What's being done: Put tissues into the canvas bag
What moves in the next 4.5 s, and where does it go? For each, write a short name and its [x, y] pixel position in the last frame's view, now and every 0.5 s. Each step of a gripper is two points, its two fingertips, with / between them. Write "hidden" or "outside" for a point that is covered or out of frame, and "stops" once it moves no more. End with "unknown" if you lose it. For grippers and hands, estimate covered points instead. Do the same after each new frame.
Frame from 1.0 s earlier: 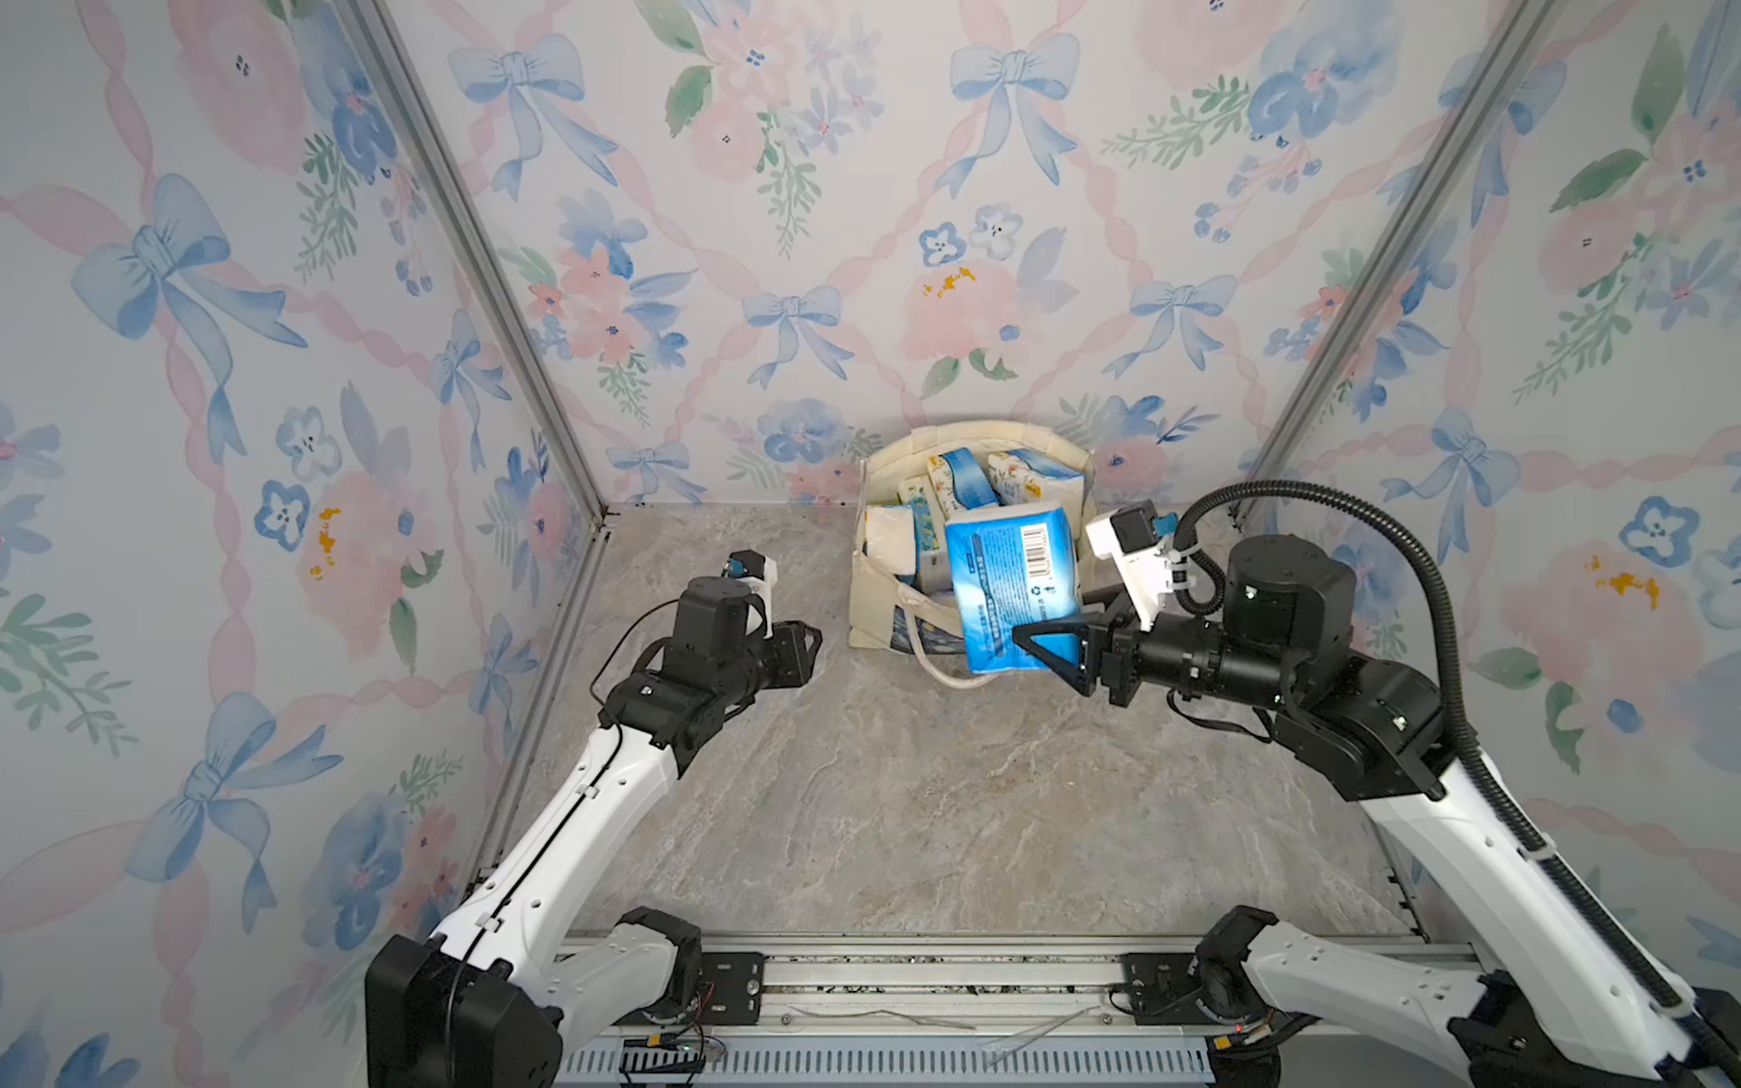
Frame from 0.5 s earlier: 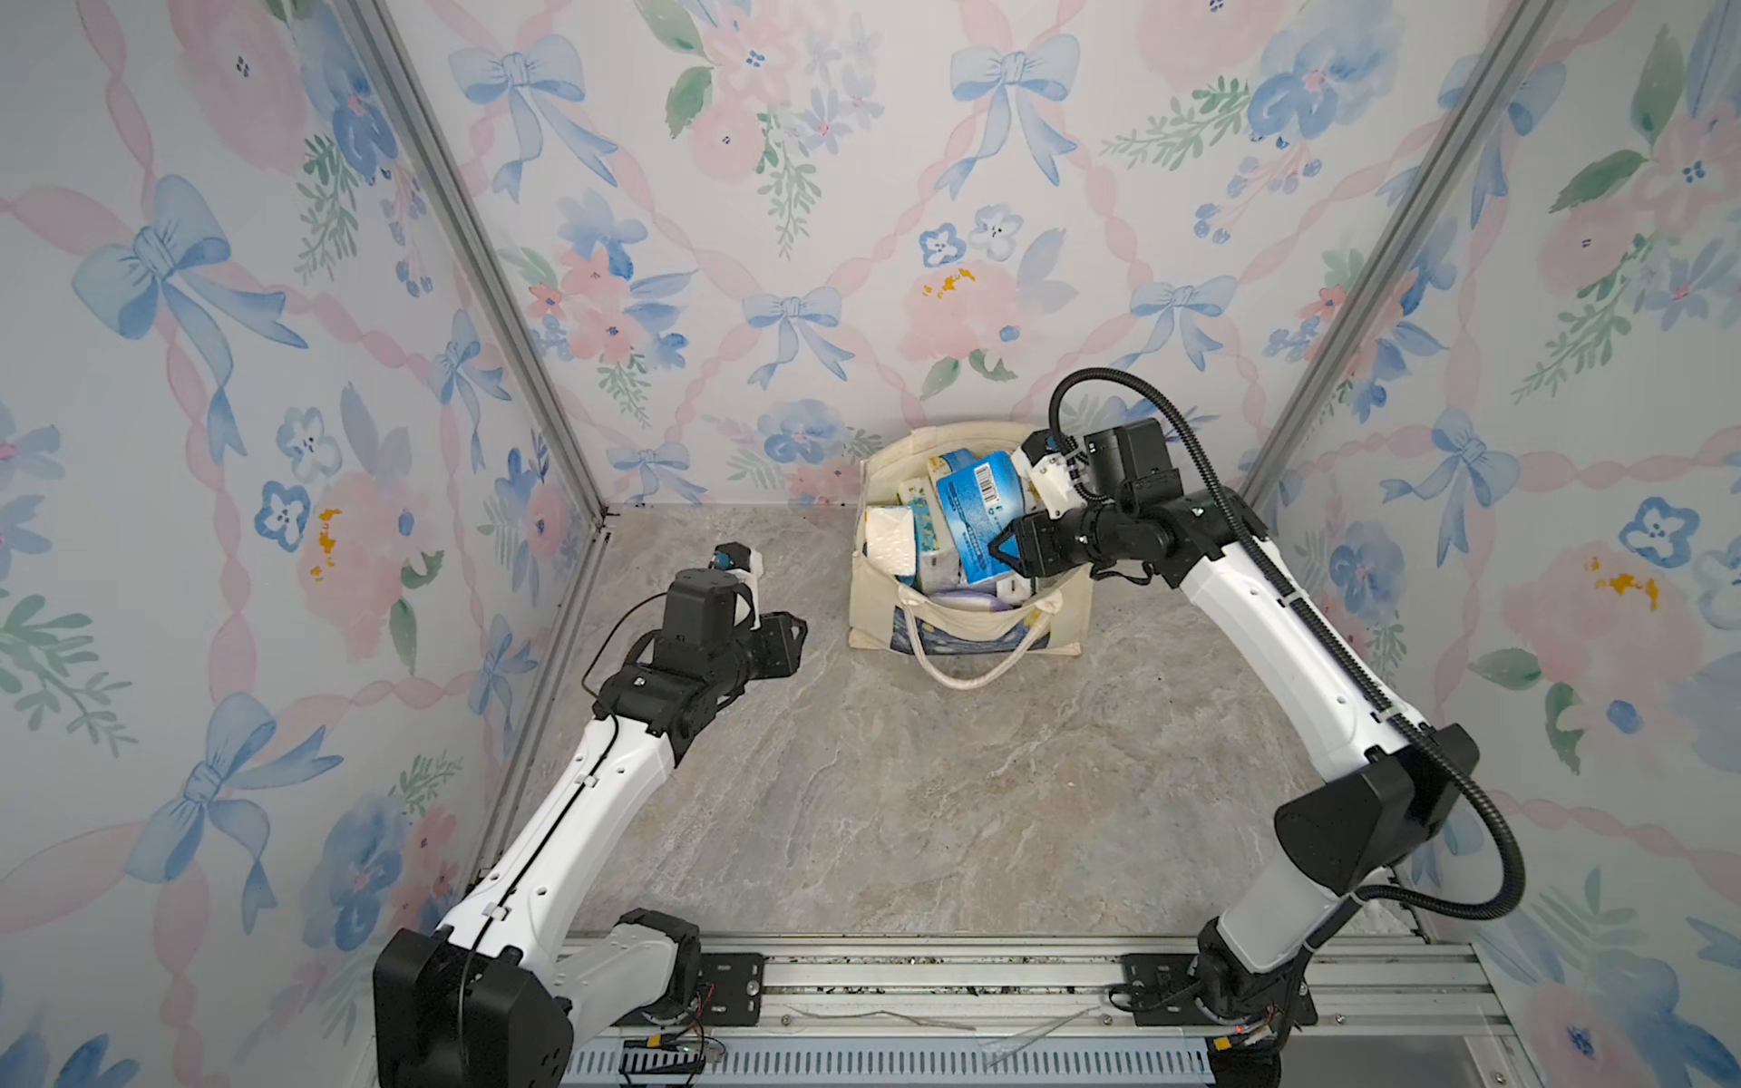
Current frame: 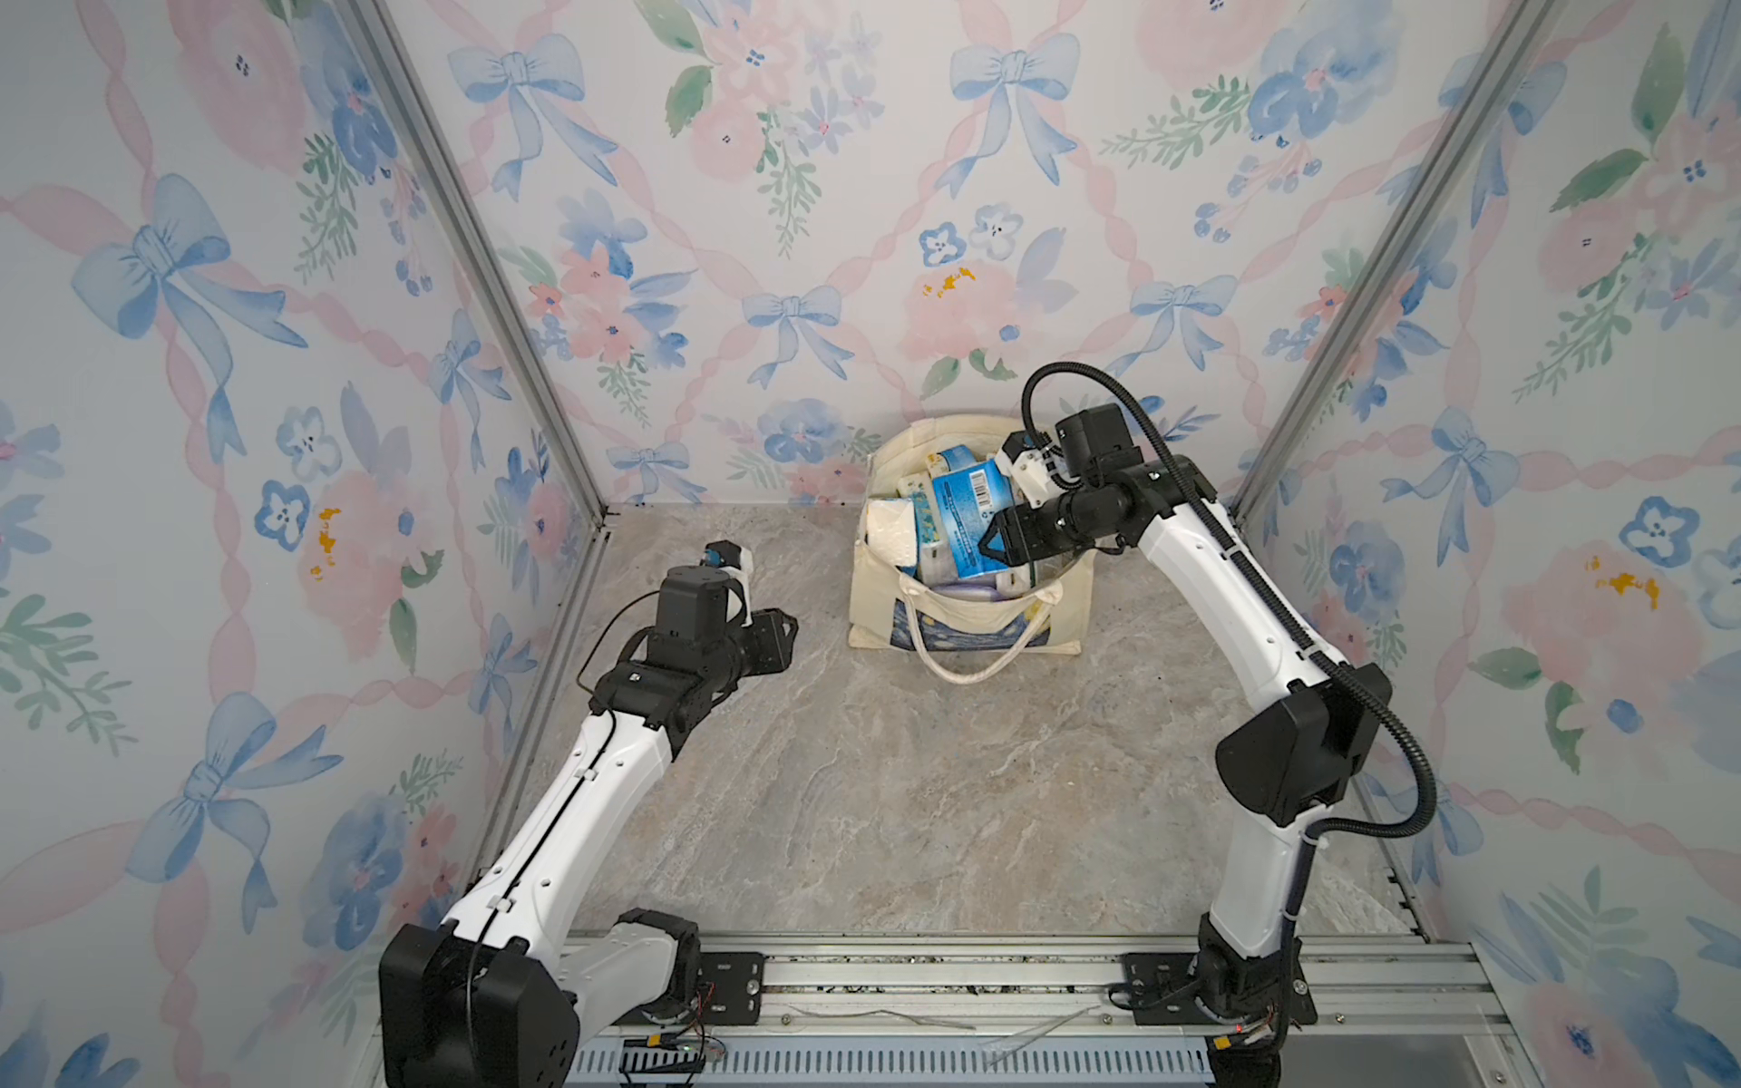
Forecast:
blue tissue pack with barcode: [977, 520] [984, 542] stops
robot's left gripper: [770, 629]/[795, 625] [765, 628]/[791, 623] [751, 614]/[777, 609] [694, 614]/[759, 601] [671, 667]/[738, 660] stops
robot's right gripper: [983, 544]/[1016, 533] [992, 530]/[1042, 516] [1096, 464]/[1146, 467] [1155, 524]/[1213, 537] [1153, 576]/[1210, 594] [1171, 617]/[1231, 636] [1140, 650]/[1203, 658] [1126, 650]/[1190, 652] stops

